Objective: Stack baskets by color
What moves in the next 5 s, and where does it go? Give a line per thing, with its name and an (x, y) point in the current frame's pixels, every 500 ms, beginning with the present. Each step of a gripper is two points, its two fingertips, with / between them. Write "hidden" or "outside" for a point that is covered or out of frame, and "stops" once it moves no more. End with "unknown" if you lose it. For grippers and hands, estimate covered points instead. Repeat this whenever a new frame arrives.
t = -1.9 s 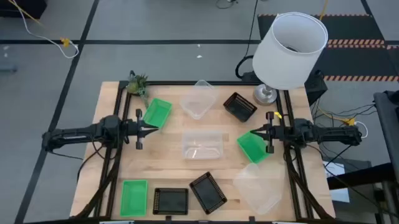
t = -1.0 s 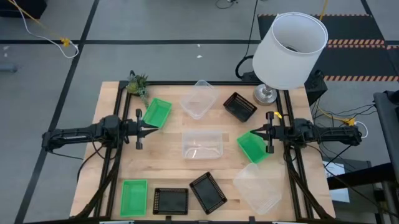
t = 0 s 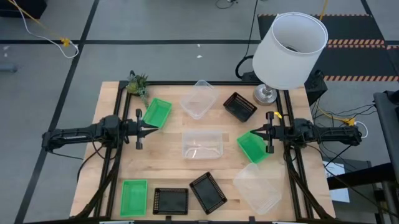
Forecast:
robot's right gripper: (250, 132)/(250, 132) (250, 132)/(250, 132) (250, 132)/(250, 132) (250, 132)/(250, 132) (250, 132)/(250, 132) (250, 132)/(250, 132) (251, 132)/(251, 132) (254, 127)/(254, 127) (253, 117)/(253, 117) (244, 113)/(244, 113) (240, 116)/(240, 116)

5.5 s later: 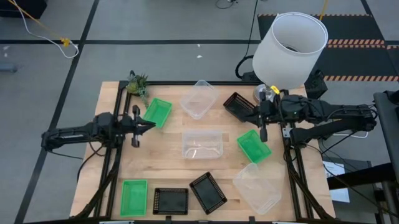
robot's left gripper: (155, 124)/(155, 125) (154, 115)/(153, 117) (174, 128)/(174, 129) (185, 138)/(184, 140) (186, 138)/(186, 139) (187, 137)/(187, 139) (187, 137)/(187, 139) (188, 137)/(188, 139) (192, 138)/(192, 139) (196, 137)/(196, 139) (196, 137)/(196, 139)
robot's right gripper: (239, 119)/(239, 119) (237, 126)/(237, 126) (236, 133)/(236, 133) (236, 133)/(236, 133) (233, 134)/(233, 134) (229, 134)/(229, 133) (240, 138)/(241, 134) (246, 156)/(246, 150) (245, 152)/(246, 147) (240, 149)/(241, 145) (241, 147)/(241, 147)

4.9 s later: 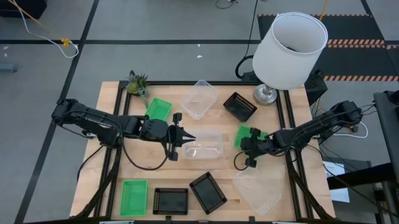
green plastic basket: (251, 139) (251, 138) (247, 141) (248, 146) (251, 143) (251, 141) (244, 136) (237, 142) (230, 147) (225, 149) (220, 152)
robot's left gripper: (196, 137)/(196, 139) (196, 137)/(196, 139) (199, 137)/(199, 139) (208, 135)/(208, 145) (209, 136)/(208, 146) (209, 136)/(208, 146) (208, 136)/(207, 146) (219, 160)/(216, 170) (223, 160)/(220, 169) (223, 159)/(219, 169) (216, 162)/(212, 172)
robot's right gripper: (241, 148)/(241, 147) (242, 148)/(242, 147) (241, 148)/(241, 148) (243, 151)/(243, 151) (246, 154)/(246, 148) (246, 152)/(246, 150) (242, 146)/(242, 146) (240, 151)/(240, 150) (233, 159)/(233, 159) (229, 161)/(228, 160) (223, 163)/(223, 163)

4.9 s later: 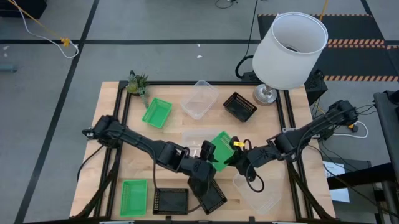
green plastic basket: (221, 151) (219, 154) (218, 156) (217, 157) (217, 157) (216, 157) (213, 156) (190, 170) (161, 188) (146, 195) (140, 195)
robot's left gripper: (218, 161)/(214, 171) (209, 163)/(205, 173) (209, 163)/(207, 169) (209, 165)/(207, 168) (208, 167)/(207, 168) (211, 165)/(209, 169) (206, 171)/(206, 171) (185, 194)/(185, 194) (158, 211)/(158, 212) (143, 216)/(143, 216) (139, 213)/(139, 214)
robot's right gripper: (224, 163)/(224, 162) (223, 165)/(223, 165) (223, 168)/(223, 168) (223, 168)/(223, 168) (223, 168)/(222, 168) (222, 168)/(222, 168) (221, 175)/(219, 171) (234, 180)/(231, 169) (238, 169)/(238, 158) stops

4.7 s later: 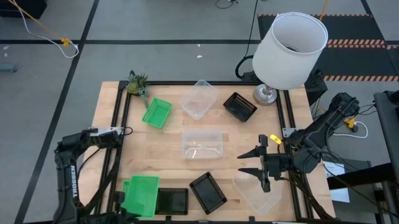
robot's left gripper: (141, 217)/(140, 218) (137, 214)/(137, 214) (133, 213)/(133, 214) (133, 212)/(132, 212) (133, 211)/(133, 213) (133, 211)/(133, 214) (134, 207)/(134, 214) (141, 207)/(141, 208) (141, 180)/(141, 181) (140, 178)/(141, 179) (146, 182)/(146, 183)

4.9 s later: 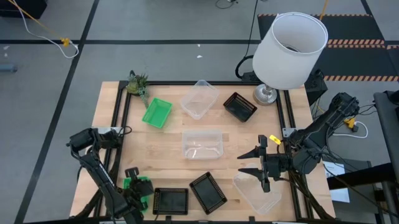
black plastic basket: (208, 193) (208, 193) (208, 193) (208, 193) (209, 193) (209, 190) (208, 190) (208, 188) (208, 185) stops
robot's left gripper: (144, 182)/(144, 182) (147, 181)/(147, 182) (145, 191)/(145, 191) (160, 181)/(161, 182) (167, 183)/(167, 183) (169, 181)/(169, 182) (180, 187)/(180, 188) (197, 199)/(196, 207) (206, 191)/(203, 200) (203, 193)/(202, 194) (200, 193)/(200, 193)
robot's right gripper: (238, 169)/(238, 158) (238, 169)/(238, 158) (239, 173)/(238, 162) (232, 200)/(229, 191) (225, 206)/(221, 198) (222, 201)/(221, 198) (222, 199)/(221, 198) (226, 196)/(225, 196) (224, 189)/(224, 189) stops

